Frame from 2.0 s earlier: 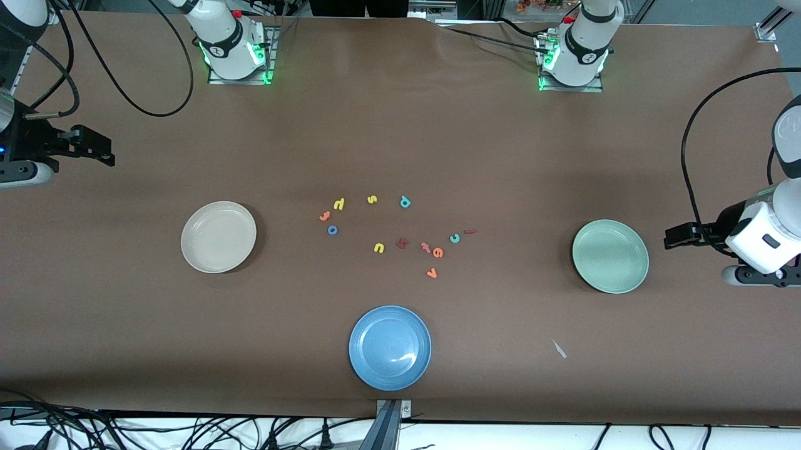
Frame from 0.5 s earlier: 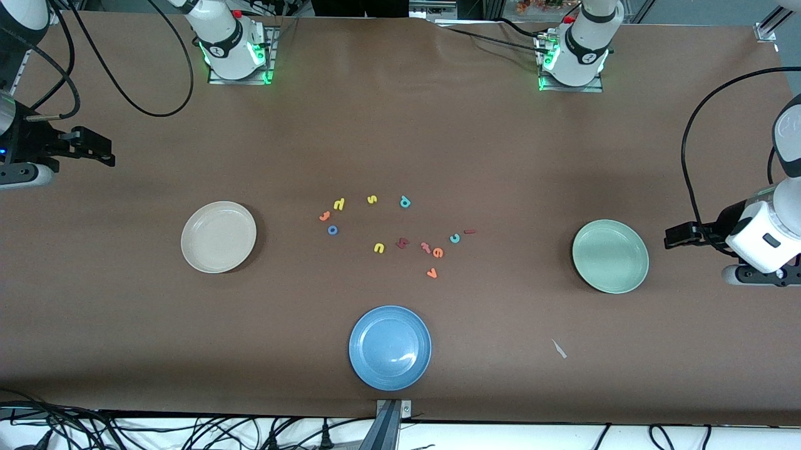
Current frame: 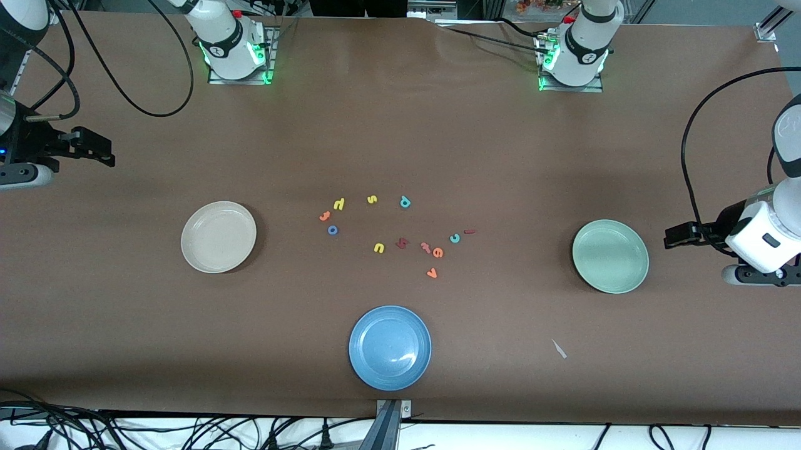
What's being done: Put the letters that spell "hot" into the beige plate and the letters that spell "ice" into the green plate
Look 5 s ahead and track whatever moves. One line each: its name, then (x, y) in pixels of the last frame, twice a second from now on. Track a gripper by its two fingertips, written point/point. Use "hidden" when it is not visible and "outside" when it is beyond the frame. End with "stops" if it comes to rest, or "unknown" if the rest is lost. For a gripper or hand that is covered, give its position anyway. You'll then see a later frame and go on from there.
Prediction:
robot's left gripper: (667, 243)/(714, 244) (667, 243)/(713, 244) (666, 243)/(713, 244) (666, 243)/(712, 244) (666, 243)/(712, 243) (666, 243)/(712, 244) (666, 243)/(712, 244) (666, 243)/(712, 244) (665, 243)/(711, 244) (622, 243)/(667, 242) (560, 255)/(595, 239)
robot's right gripper: (61, 167)/(112, 162) (61, 167)/(112, 162) (60, 166)/(110, 161) (51, 129)/(102, 124) (47, 147)/(99, 142) (80, 185)/(127, 181) stops

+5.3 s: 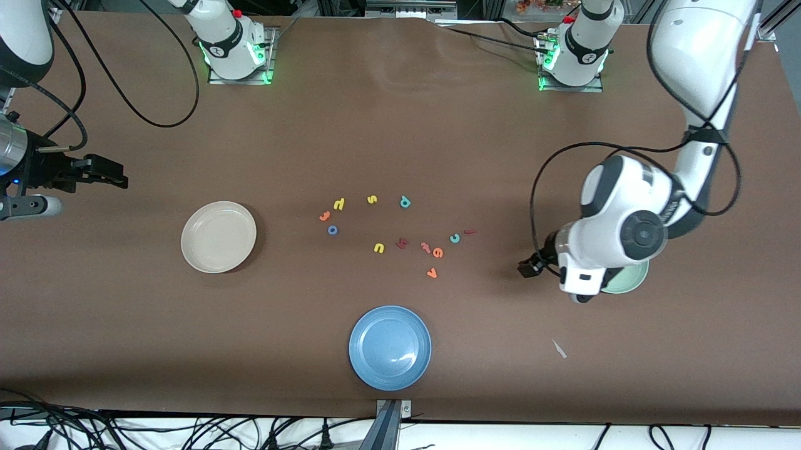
dark red letter i: (469, 231) (469, 231) hidden hidden hidden hidden hidden hidden hidden (625, 254) hidden
robot's left gripper: (521, 264)/(548, 241) (476, 248)/(496, 222) (467, 238)/(479, 219) (462, 239)/(472, 221) (464, 238)/(471, 224) (468, 234)/(469, 232) (489, 252)/(490, 251) (577, 260)/(579, 258) (628, 255)/(630, 254) (624, 255)/(635, 251) (598, 270)/(626, 255)
robot's right gripper: (78, 188)/(125, 184) (79, 188)/(127, 184) (110, 198)/(155, 192) (200, 204)/(242, 200) (230, 201)/(271, 198) (235, 206)/(276, 203) (300, 217)/(336, 214) (307, 224)/(341, 221) stops

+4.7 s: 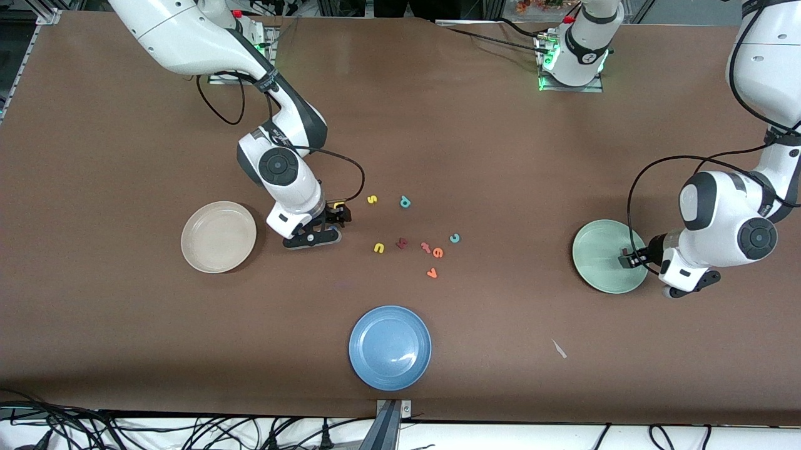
robot's left gripper: (622, 260)/(640, 252) (573, 270)/(600, 252) (502, 258)/(527, 236) (455, 240)/(480, 222) (447, 240)/(471, 223) (447, 244)/(470, 228) (447, 243)/(467, 229) (451, 242)/(466, 233) (454, 241)/(461, 236) (461, 250)/(468, 245) (549, 276)/(556, 270)
robot's right gripper: (308, 230)/(341, 225) (313, 229)/(344, 222) (315, 231)/(345, 222) (318, 233)/(345, 225) (323, 233)/(338, 229) (318, 237)/(329, 234) (284, 242)/(295, 238) (210, 226)/(222, 221) (195, 221)/(220, 211) (204, 222)/(233, 210) (219, 224)/(248, 212)

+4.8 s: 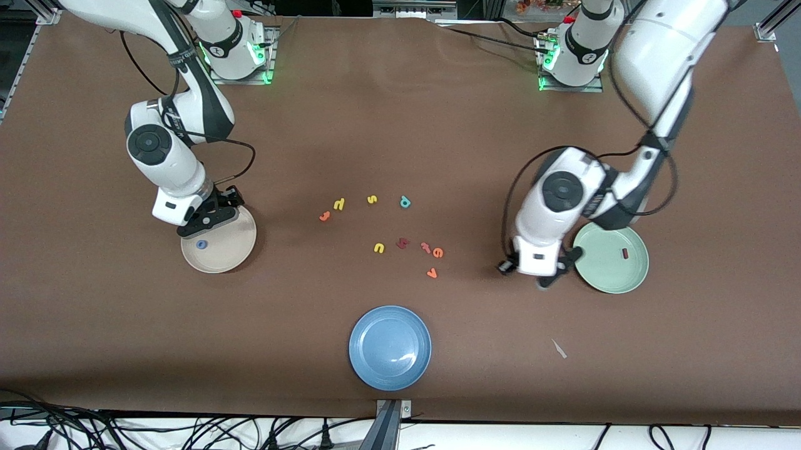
orange letter t: (324, 216) (324, 216) (324, 216) (324, 216) (324, 216) (324, 216) (324, 216) (324, 219) (293, 219) (262, 220) (242, 220)
robot's left gripper: (508, 270)/(515, 264) (601, 271)/(609, 267) (617, 261)/(628, 257) (592, 270)/(622, 258) (523, 270)/(550, 251) (469, 261)/(490, 237) (441, 261)/(460, 235) (434, 260)/(452, 236) (434, 264)/(451, 242) (433, 265)/(448, 246) (433, 263)/(445, 248)
robot's right gripper: (206, 224)/(235, 212) (230, 223)/(258, 213) (270, 213)/(299, 207) (300, 212)/(328, 210) (302, 213)/(329, 213) (312, 213)/(337, 216) (317, 215)/(333, 217) (321, 217)/(328, 217) (282, 221)/(290, 220) (226, 216)/(234, 214) (220, 218)/(237, 212)

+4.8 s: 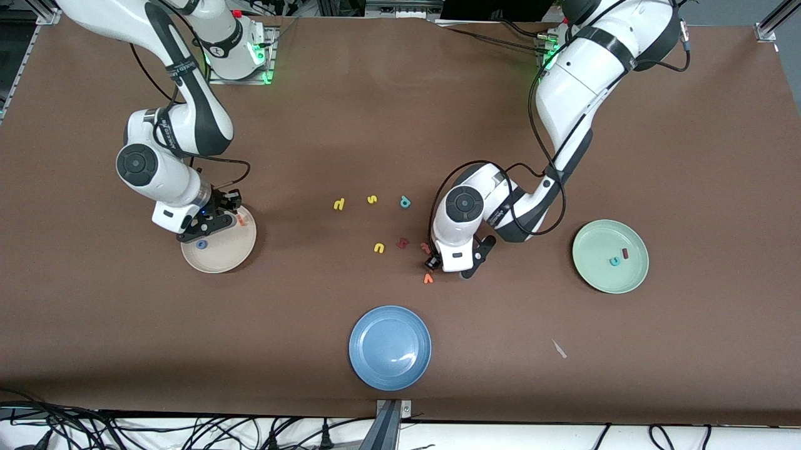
yellow letter h: (339, 204) (339, 204) (339, 204) (339, 204) (339, 204) (339, 204) hidden hidden hidden (227, 226) (227, 226)
robot's left gripper: (433, 264)/(447, 247) (431, 261)/(441, 248) (433, 260)/(439, 253) (508, 282)/(514, 274) (595, 267)/(604, 262) (585, 263)/(595, 258) (612, 278)/(647, 267) (664, 245)/(710, 242) (690, 230)/(742, 231) (688, 225)/(741, 226) (686, 224)/(739, 226)
robot's right gripper: (223, 215)/(234, 212) (225, 219)/(246, 211) (273, 205)/(295, 201) (322, 203)/(344, 202) (331, 205)/(352, 205) (335, 205)/(349, 205) (333, 207)/(342, 207) (244, 220)/(254, 218) (218, 220)/(227, 216) (205, 225)/(226, 217) (192, 224)/(226, 211)

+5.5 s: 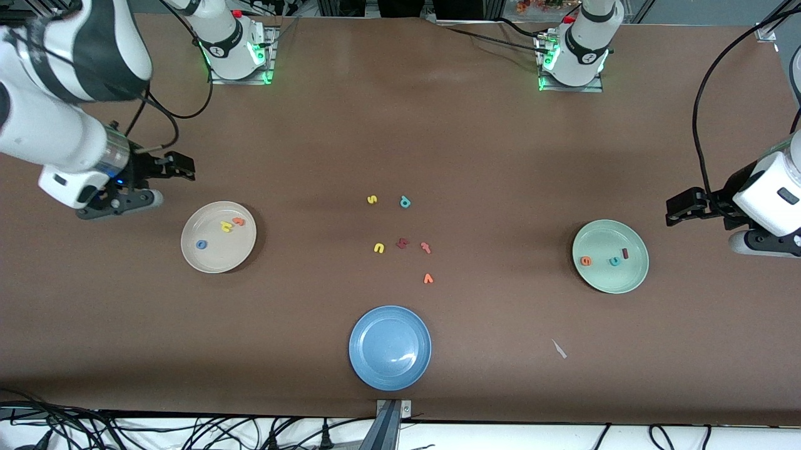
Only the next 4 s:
robot's right gripper: (147, 185)/(190, 176) (128, 169)/(174, 160) (98, 164)/(147, 156) (92, 162)/(141, 155) (87, 162)/(137, 155) (77, 161)/(129, 155) stops

